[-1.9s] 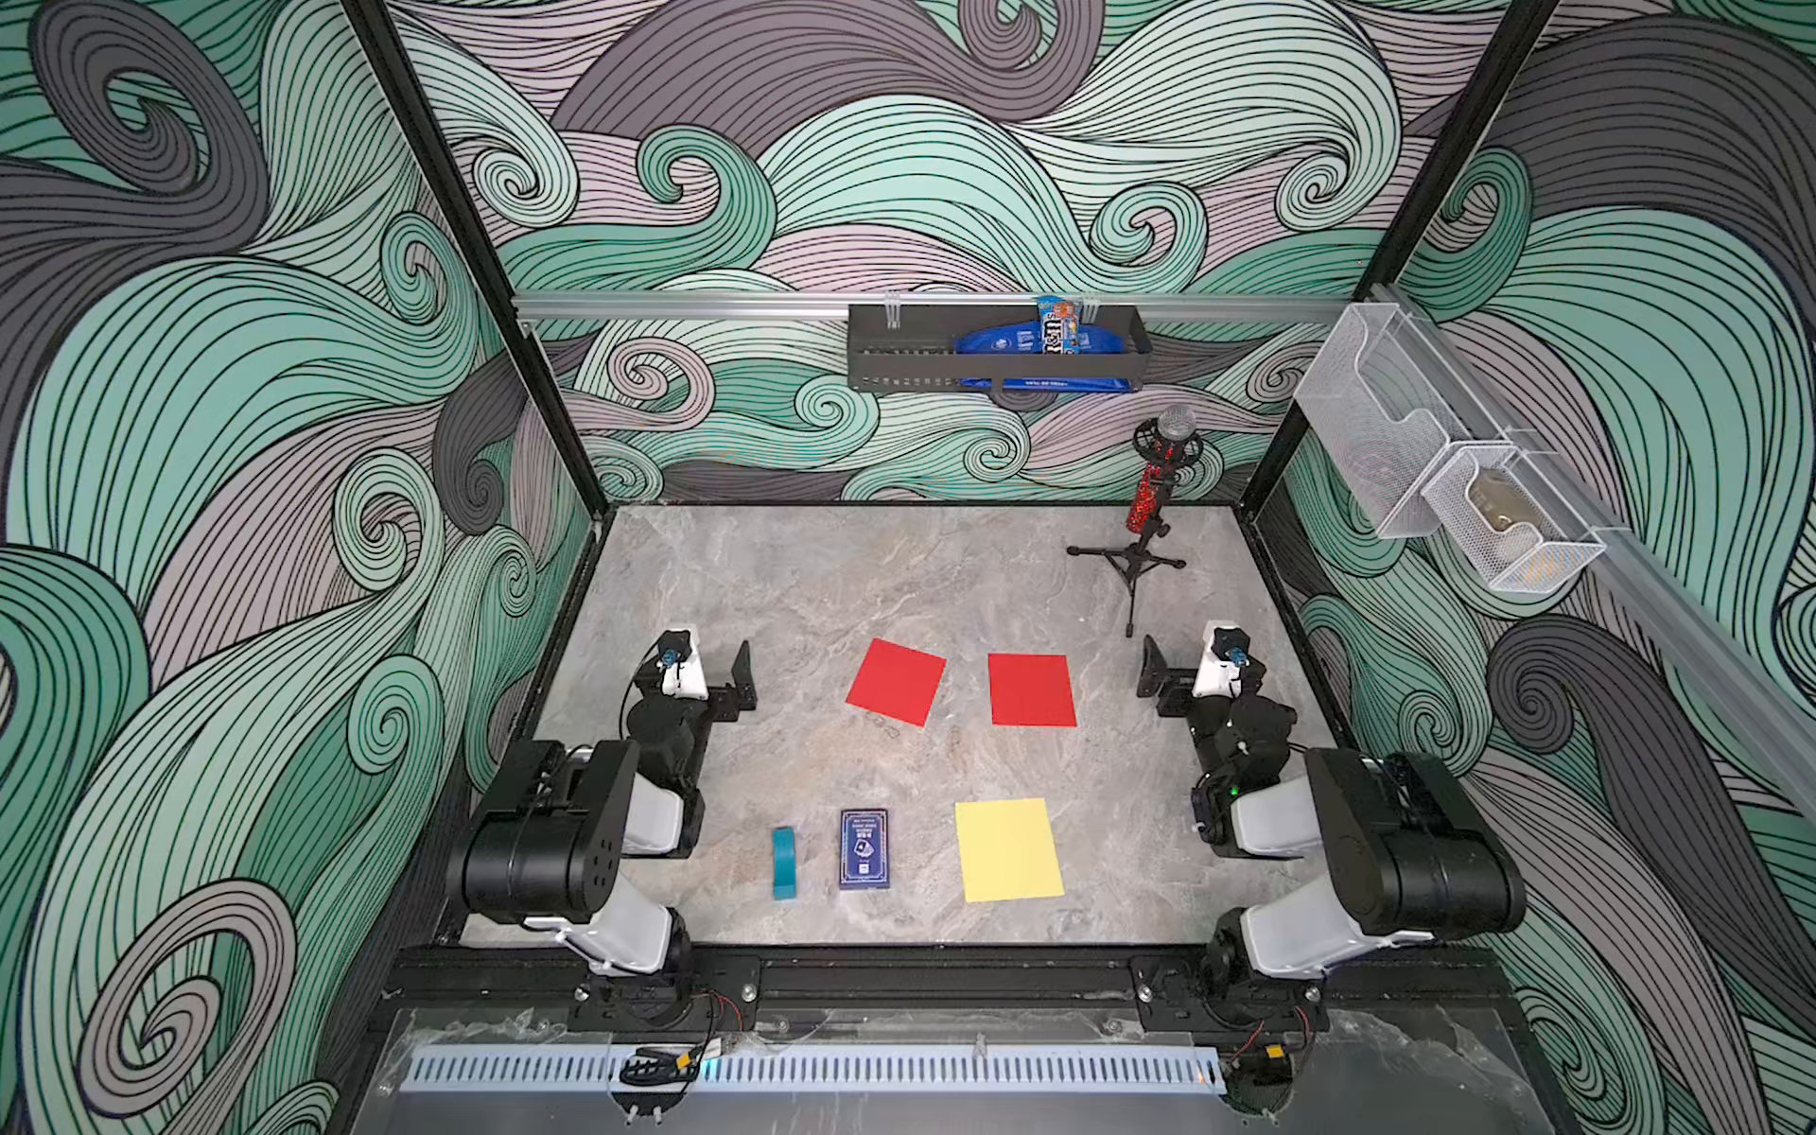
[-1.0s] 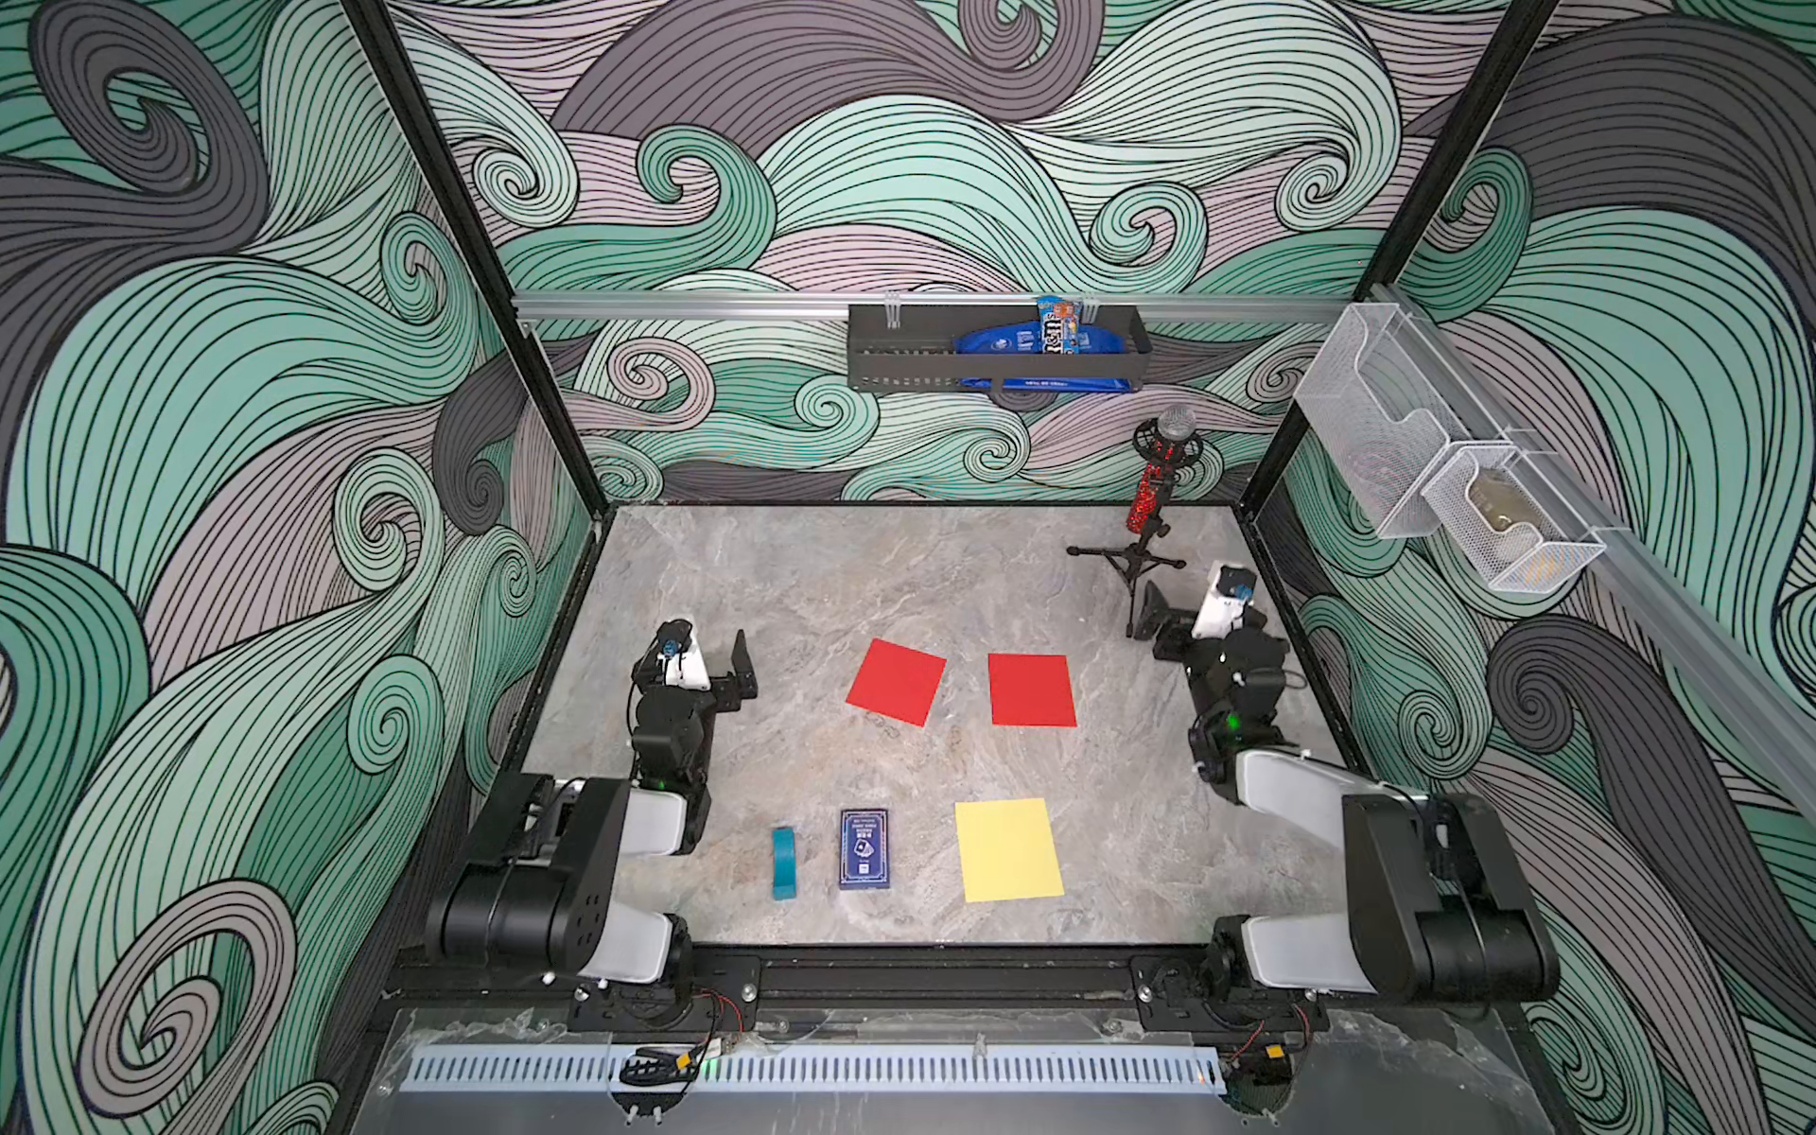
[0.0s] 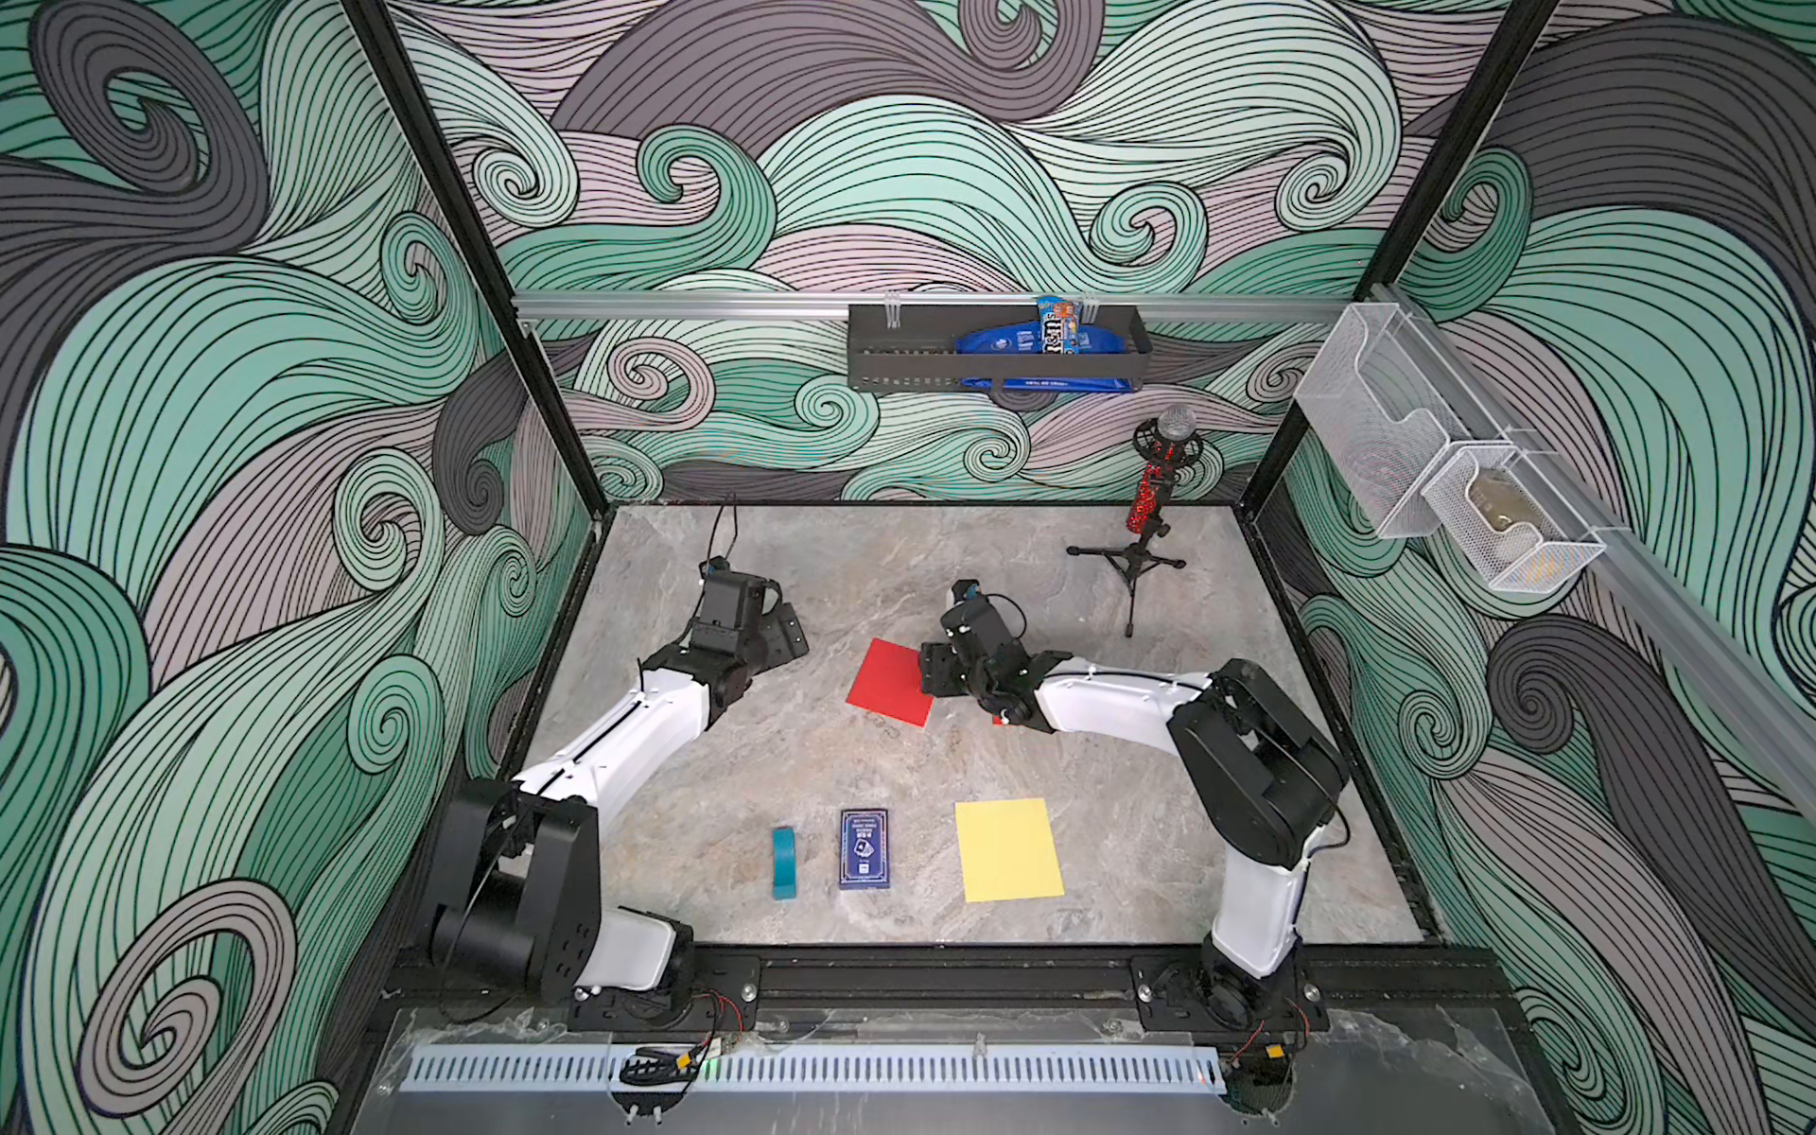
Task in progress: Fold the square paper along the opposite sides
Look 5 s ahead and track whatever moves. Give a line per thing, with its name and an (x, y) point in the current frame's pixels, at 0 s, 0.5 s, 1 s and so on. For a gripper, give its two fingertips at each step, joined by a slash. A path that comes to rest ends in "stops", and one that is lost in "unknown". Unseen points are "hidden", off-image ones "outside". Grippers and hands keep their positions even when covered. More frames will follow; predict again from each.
robot's left gripper: (733, 648)/(794, 624) (751, 657)/(808, 635) (765, 668)/(819, 649) (768, 675)/(817, 656) (768, 677)/(817, 658) (771, 680)/(819, 661) (807, 696)/(850, 679) (844, 694)/(889, 678) (850, 686)/(896, 670) (853, 686)/(897, 671) (863, 696)/(885, 689)
robot's right gripper: (922, 658)/(967, 655) (913, 684)/(948, 672) (920, 682)/(949, 652) (882, 627)/(933, 624) (891, 678)/(935, 672) (898, 695)/(936, 666) (924, 657)/(963, 642) (939, 709)/(967, 705) (921, 702)/(947, 697) (896, 713)/(920, 706) (891, 710)/(914, 704)

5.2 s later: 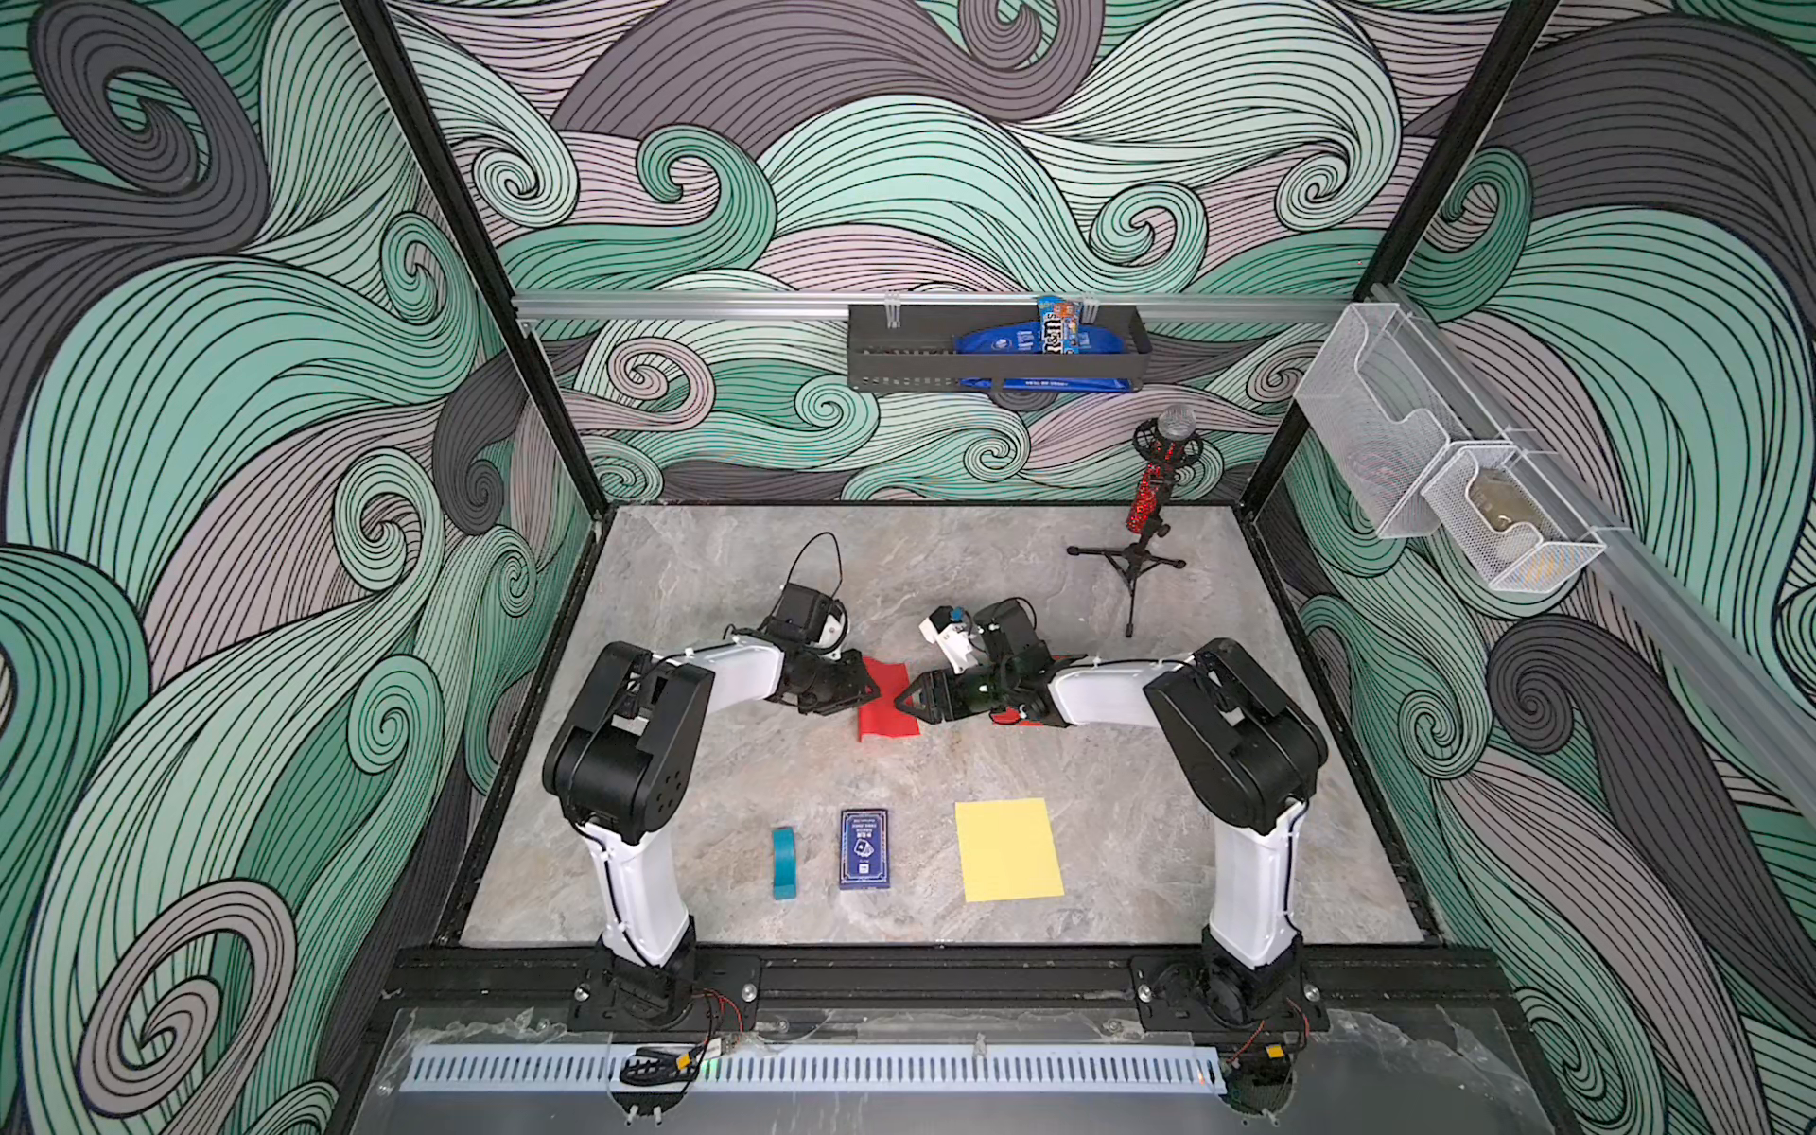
red square paper: (891, 698) (894, 667) (902, 664) (905, 661) (908, 655) (917, 635) (905, 644) (914, 653) (918, 645) stops
robot's left gripper: (864, 700)/(881, 695) (873, 668)/(886, 663) (883, 664)/(893, 658) (886, 659)/(894, 655) (886, 661)/(895, 656) (865, 644)/(886, 630) (880, 640)/(885, 633) (884, 649)/(885, 648) (883, 637)/(884, 636) stops
robot's right gripper: (897, 703)/(921, 698) (935, 658)/(956, 655) (931, 671)/(931, 676) (932, 667)/(933, 674) (920, 659)/(919, 660) (947, 637)/(947, 637) (938, 642)/(938, 643) (943, 651)/(943, 651) (957, 618)/(964, 617) (928, 664)/(934, 660) (961, 646)/(958, 642)

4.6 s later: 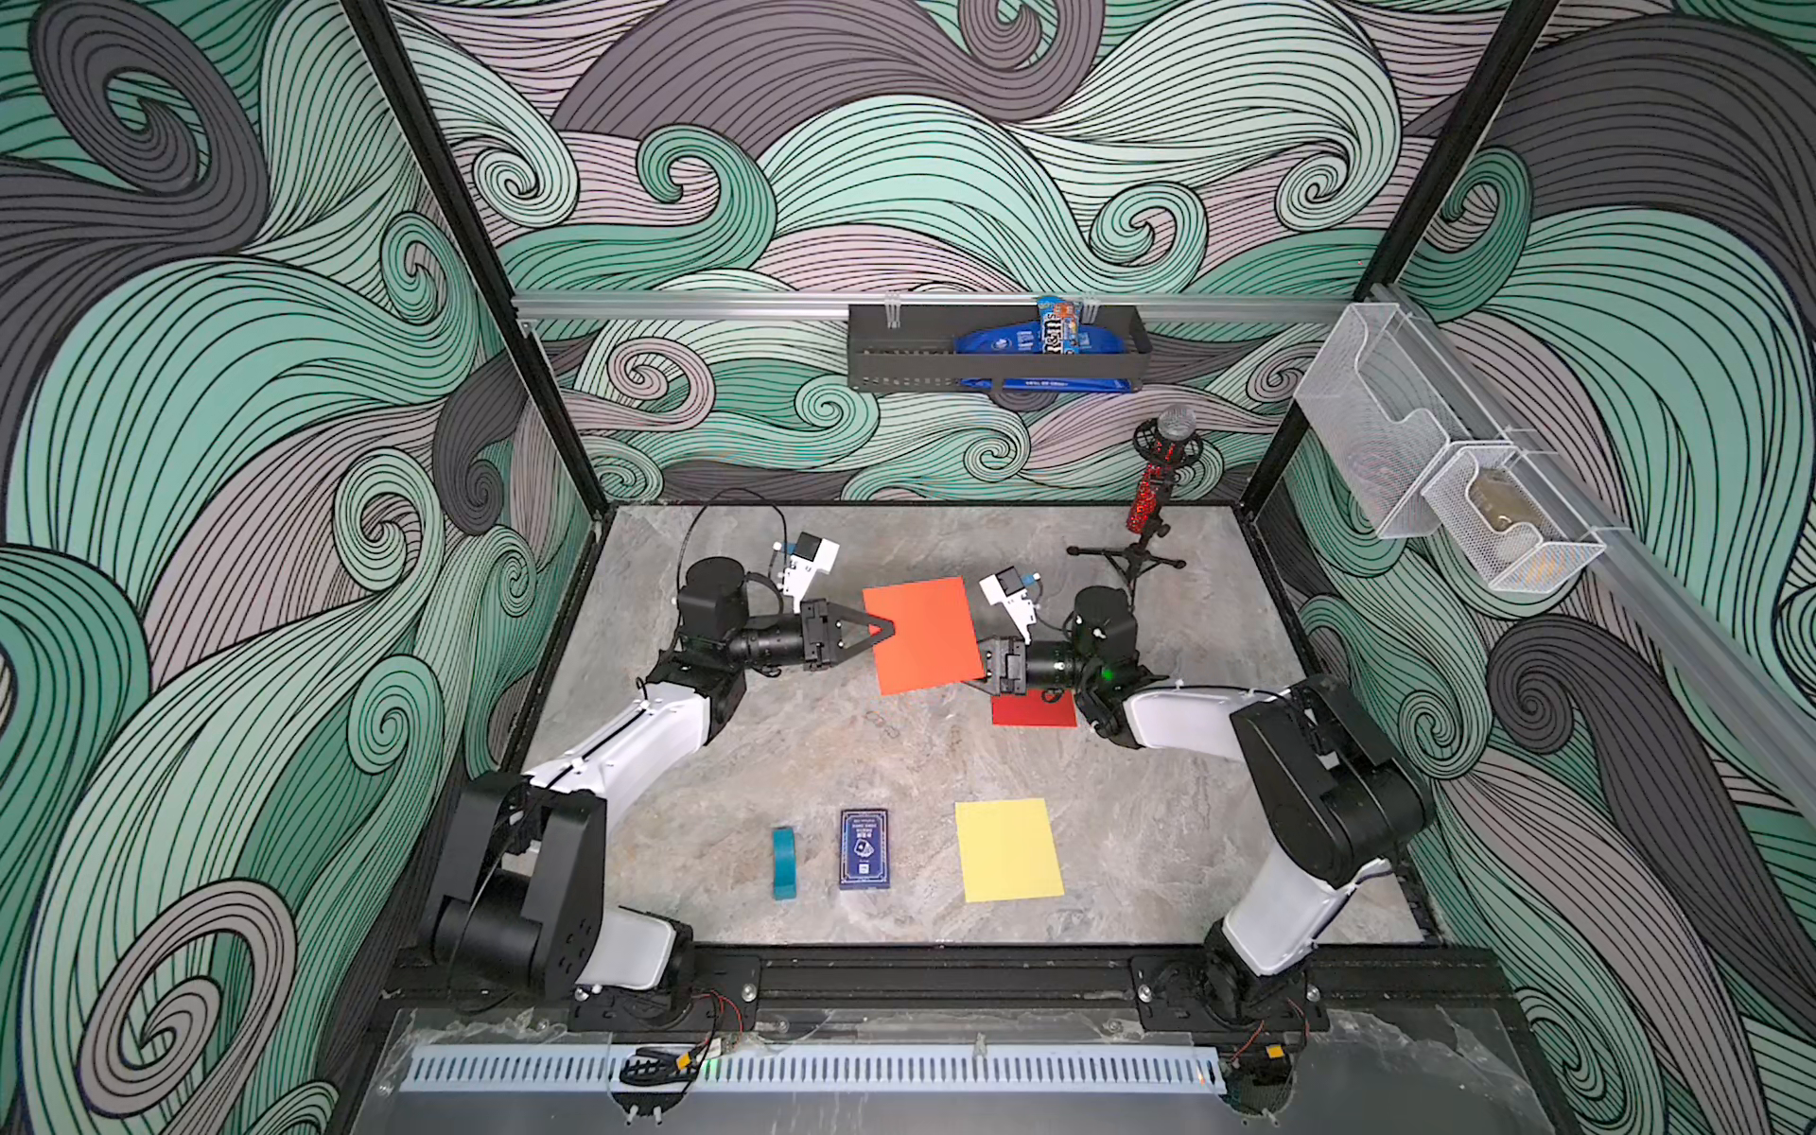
robot's left gripper: (892, 631)/(893, 630) (892, 633)/(893, 632) (892, 634)/(893, 634) (892, 636)/(893, 635) (892, 636)/(893, 636) (892, 636)/(892, 636) (892, 636)/(892, 636) (892, 636)/(892, 636) (887, 636)/(890, 634) (850, 626)/(866, 629) (883, 647)/(891, 651)
robot's right gripper: (937, 665)/(939, 662) (964, 645)/(960, 640) (941, 658)/(934, 650) (913, 666)/(908, 659) (897, 685)/(892, 681) stops

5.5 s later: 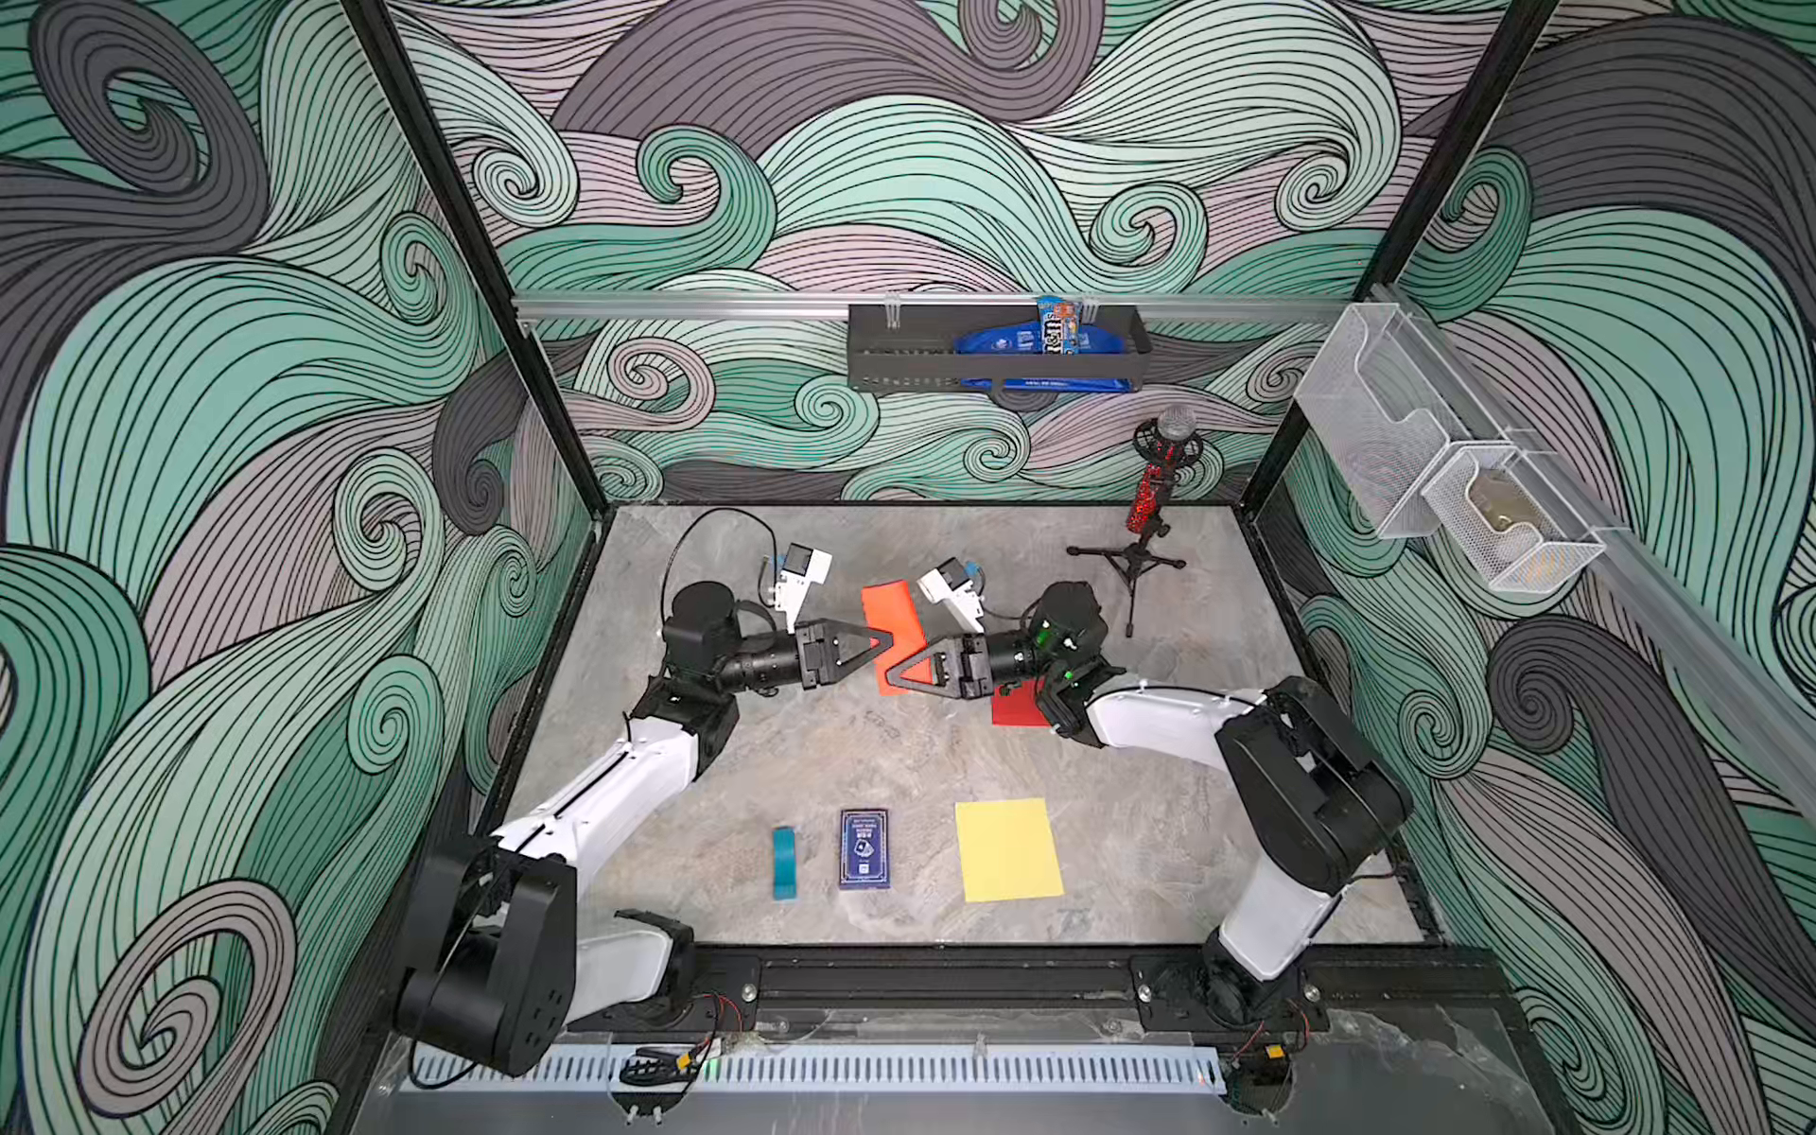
red square paper: (897, 638) (892, 673) (886, 708) stops
robot's left gripper: (891, 642)/(892, 642) (892, 628)/(893, 628) (883, 707)/(886, 706) stops
robot's right gripper: (887, 678)/(886, 677) (921, 657)/(922, 640) (941, 688)/(958, 659) (894, 707)/(901, 697) (897, 697)/(903, 693) (911, 672)/(919, 670) (891, 681)/(894, 680) (911, 675)/(915, 673) (894, 711)/(898, 708) (904, 740)/(909, 735) (914, 760)/(917, 756)

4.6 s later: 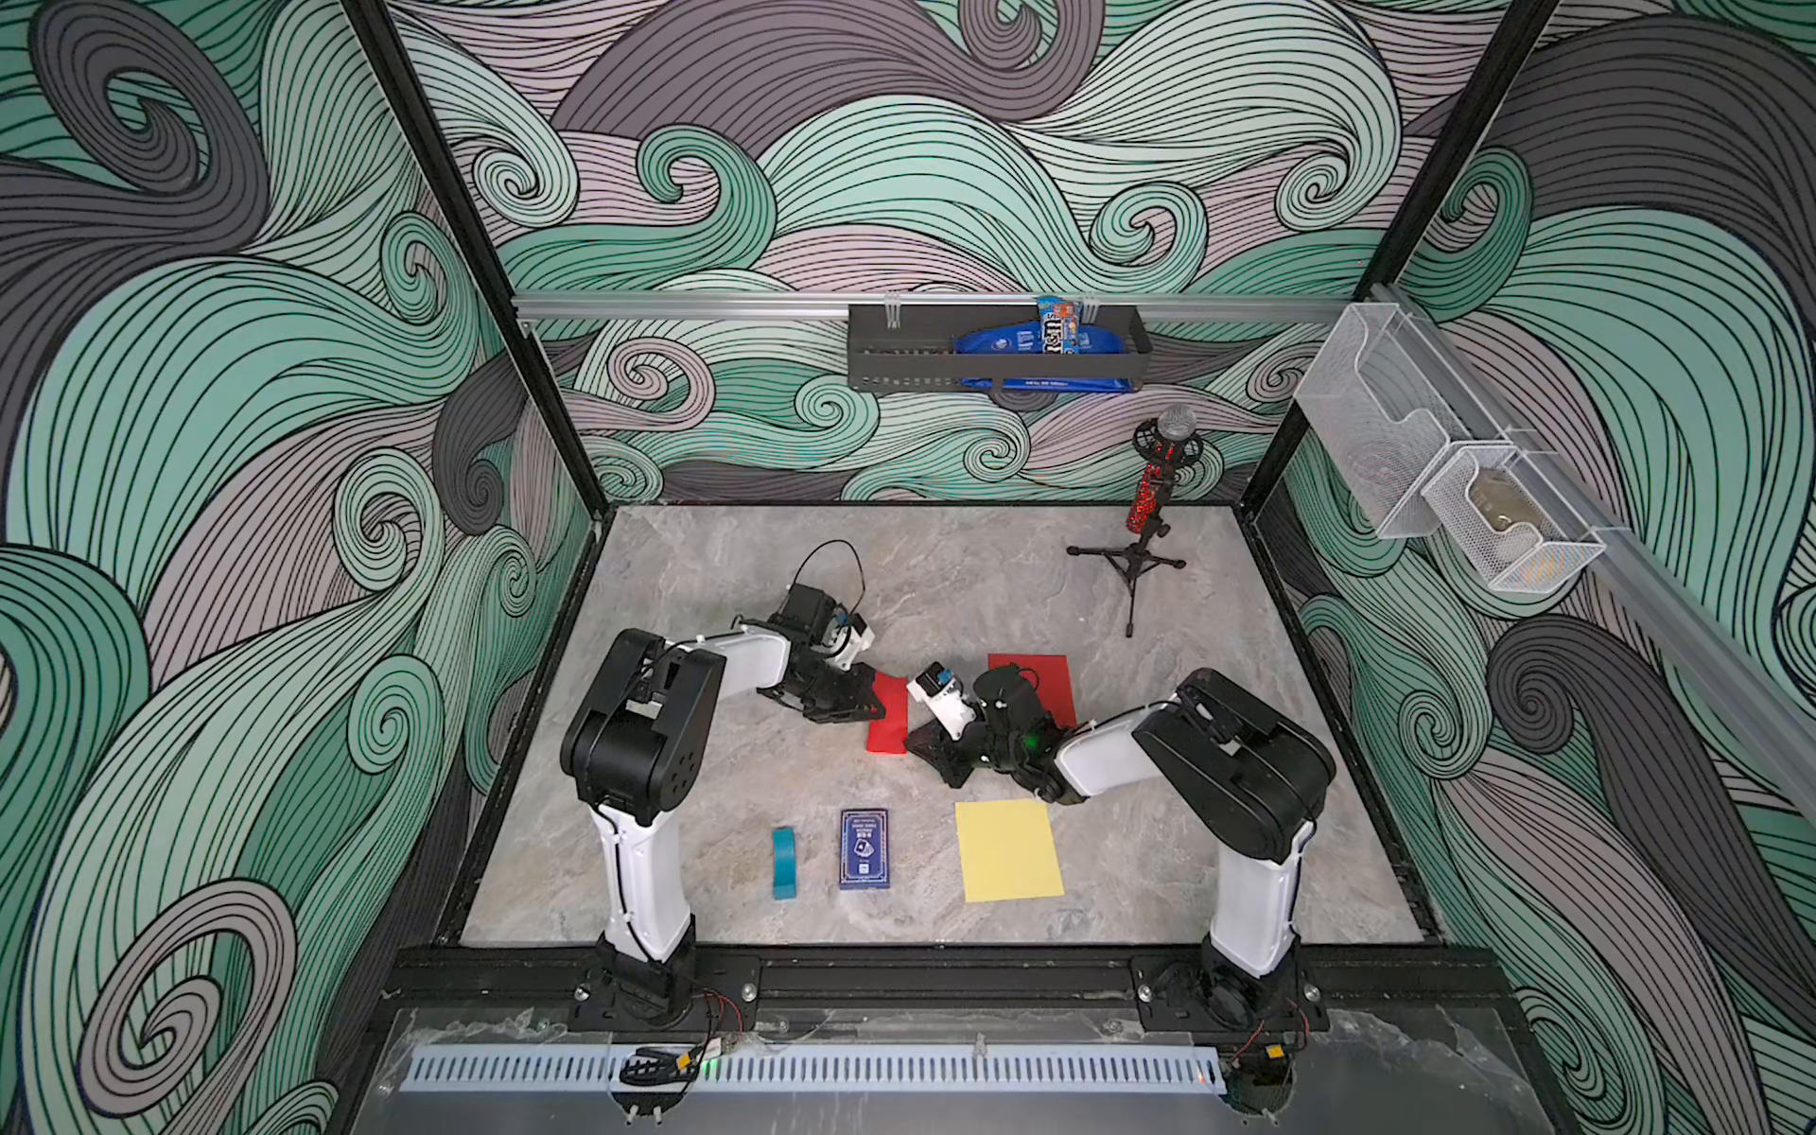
robot's right gripper: (906, 746)/(911, 740) (908, 748)/(911, 744) (893, 738)/(895, 735) (907, 751)/(909, 748) (895, 694)/(896, 693) (889, 692)/(889, 691) (901, 675)/(903, 674) (924, 709)/(930, 702) (915, 730)/(918, 725) (901, 750)/(904, 745) (903, 757)/(905, 753)

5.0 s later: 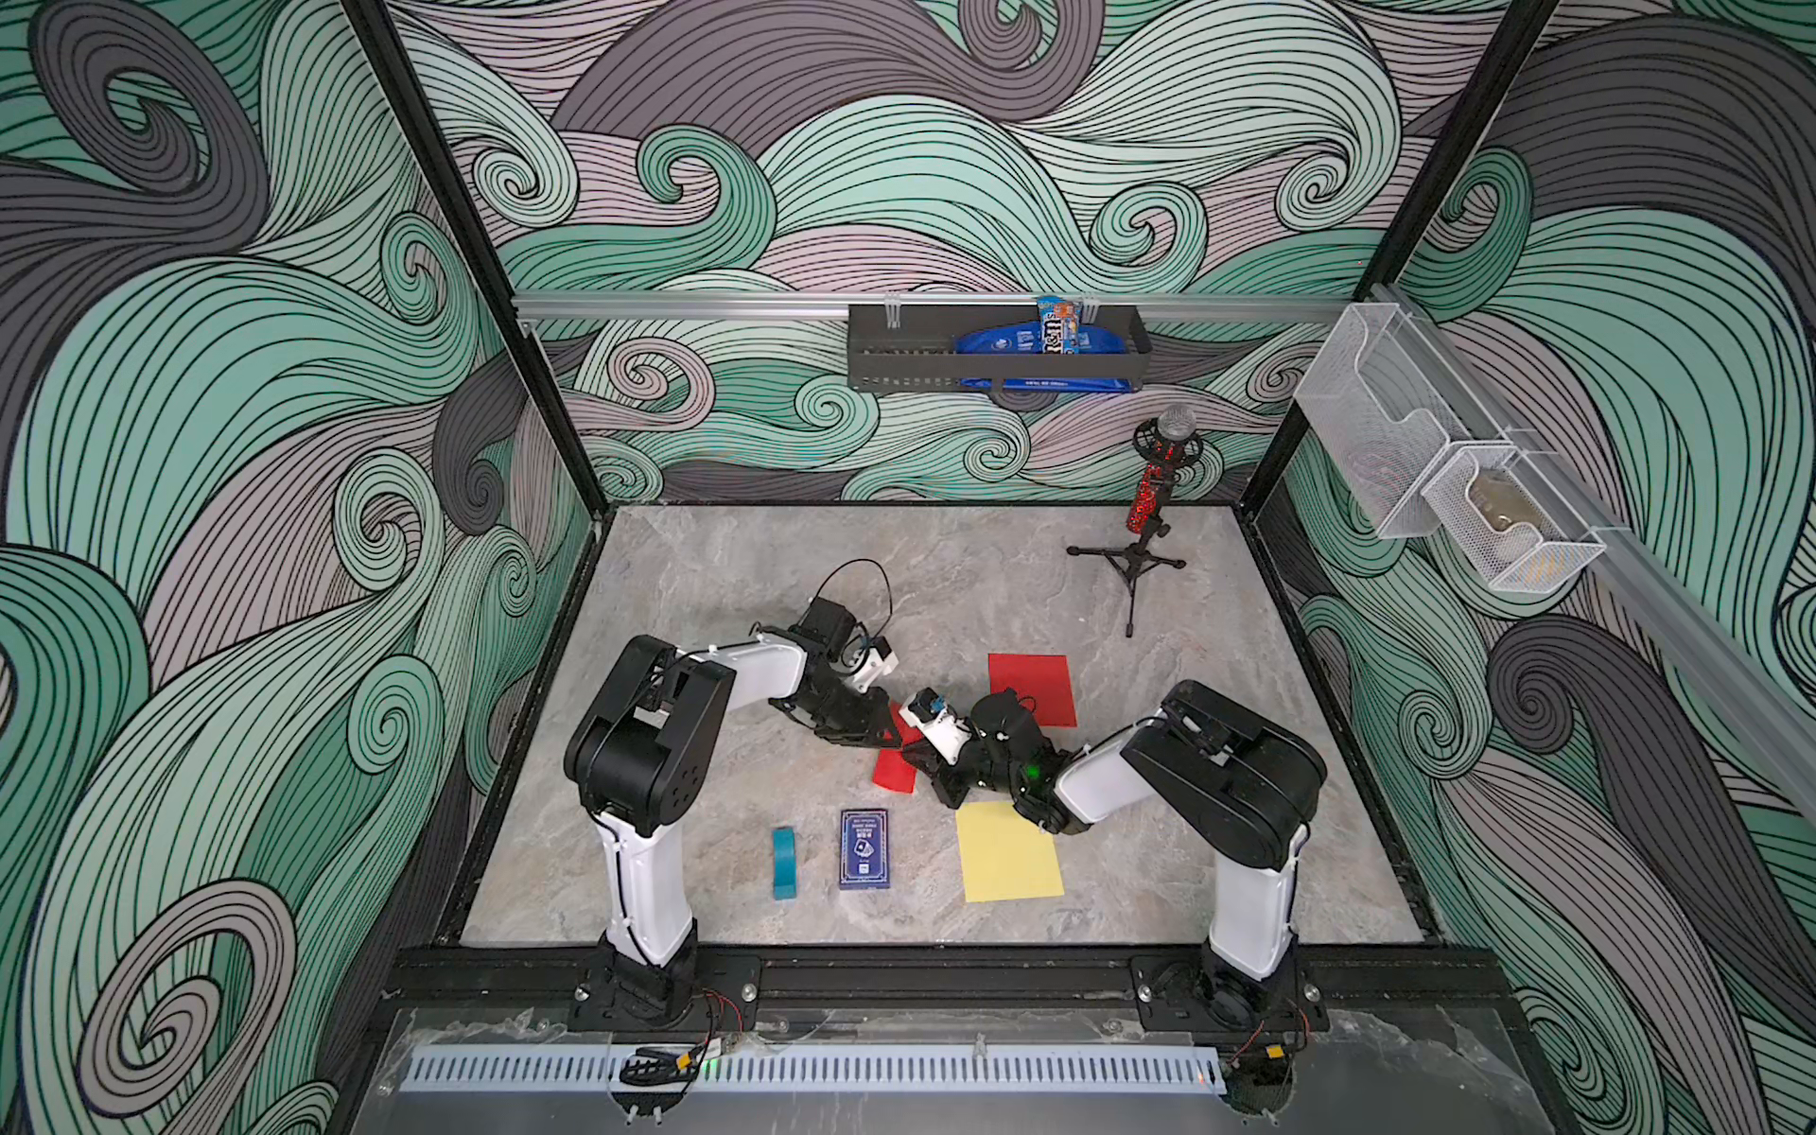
robot's right gripper: (903, 757)/(905, 753) (903, 754)/(905, 750) (901, 768)/(903, 764) (907, 788)/(909, 784) (908, 801)/(910, 798) (916, 725)/(917, 724) (907, 722)/(908, 721) (927, 712)/(928, 711) (911, 726)/(916, 720) (900, 762)/(901, 761) (914, 788)/(915, 787)

